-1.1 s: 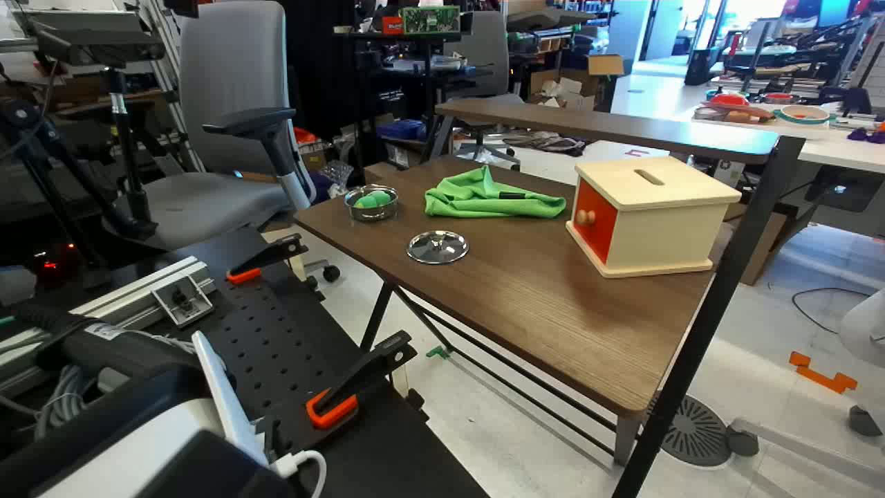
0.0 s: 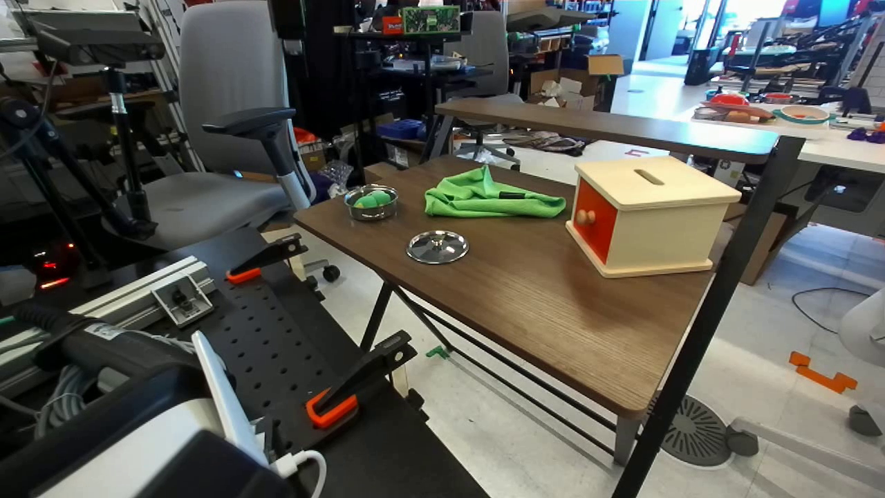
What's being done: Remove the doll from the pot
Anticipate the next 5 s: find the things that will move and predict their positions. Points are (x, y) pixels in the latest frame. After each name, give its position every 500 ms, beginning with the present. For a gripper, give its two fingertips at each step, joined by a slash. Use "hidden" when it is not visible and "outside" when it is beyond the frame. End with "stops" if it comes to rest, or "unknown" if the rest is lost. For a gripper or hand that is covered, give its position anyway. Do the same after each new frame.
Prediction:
green plush doll: (372, 202) (372, 202) (372, 202) (372, 202) (372, 202) (372, 202) (373, 203) (374, 203) (375, 198) (382, 178) (412, 158)
gripper: (300, 78)/(298, 70) (331, 137)/(326, 130) (354, 169)/(349, 159) (377, 181)/(372, 169) (381, 185)/(376, 172) (375, 195)/(371, 185) (373, 201)/(370, 194) (376, 203)/(376, 201) (377, 201)/(376, 200) (378, 172)/(378, 171) (415, 152)/(415, 151)

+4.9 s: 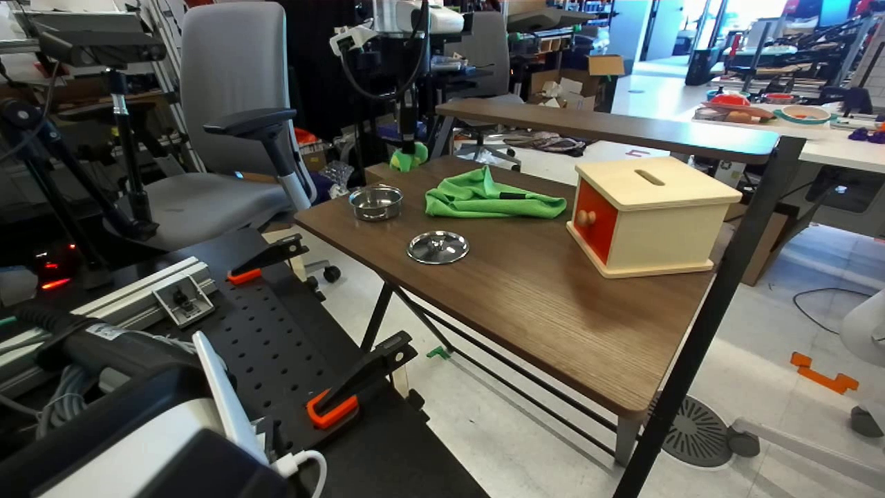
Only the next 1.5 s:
green plush doll: (408, 156) (421, 163) (426, 174) (434, 183)
gripper: (409, 153)/(409, 152) (422, 157)/(422, 156) (423, 171)/(423, 170) (421, 166)/(419, 158)

